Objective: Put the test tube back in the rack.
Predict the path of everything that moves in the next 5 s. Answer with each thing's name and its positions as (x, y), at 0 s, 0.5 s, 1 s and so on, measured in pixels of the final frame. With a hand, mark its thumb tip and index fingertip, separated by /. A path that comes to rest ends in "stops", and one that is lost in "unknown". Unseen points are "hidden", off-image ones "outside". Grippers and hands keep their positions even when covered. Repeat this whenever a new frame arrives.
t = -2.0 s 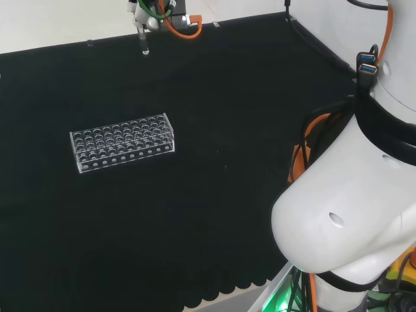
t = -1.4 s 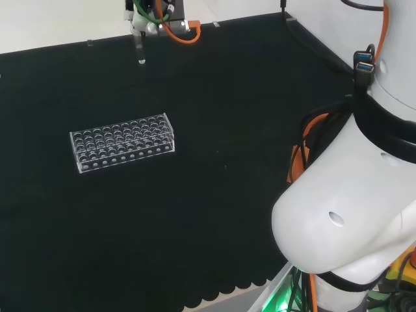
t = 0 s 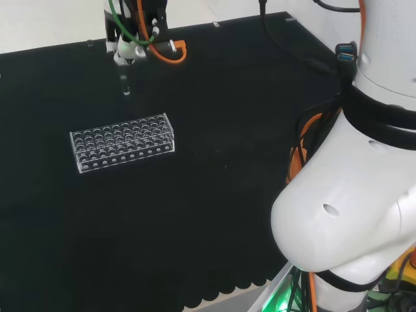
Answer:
clear test tube: (122, 72) (122, 84) (123, 90) (124, 93) (125, 95) (126, 96) (127, 97) (130, 102) (131, 105) (131, 108) (131, 112)
robot hand: (121, 63)/(116, 54) (122, 75)/(116, 66) (123, 81)/(116, 72) (124, 84)/(118, 75) (126, 86)/(120, 77) (127, 87)/(121, 78) (129, 88)/(123, 79) (131, 92)/(126, 83) (133, 94)/(127, 86) (132, 97)/(126, 89) (131, 100)/(125, 92)

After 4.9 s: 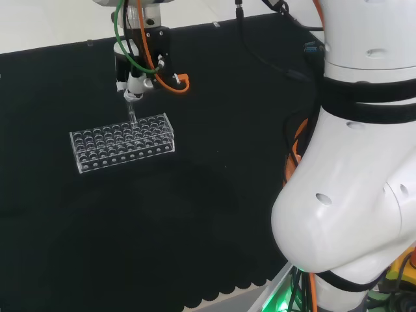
clear test tube: (131, 112) (132, 116) (133, 120) (133, 121) (133, 120) (133, 119) (133, 119) (133, 121) (132, 127) (131, 129) (130, 131)
robot hand: (131, 99)/(125, 92) (132, 103)/(126, 95) (133, 107)/(127, 100) (132, 108)/(127, 100) (132, 107)/(126, 99) (131, 106)/(126, 98) (131, 106)/(125, 98) (131, 108)/(126, 100) (132, 113)/(126, 105) (130, 115)/(125, 107) (129, 116)/(124, 109)

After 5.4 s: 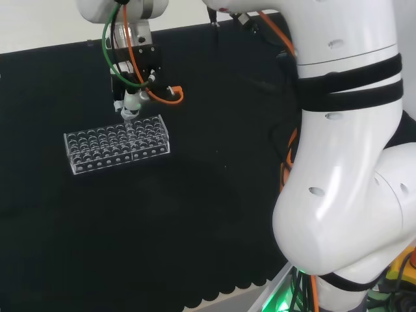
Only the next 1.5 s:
robot hand: (128, 118)/(123, 111) (127, 113)/(119, 103) (126, 109)/(115, 95) (125, 105)/(112, 88)

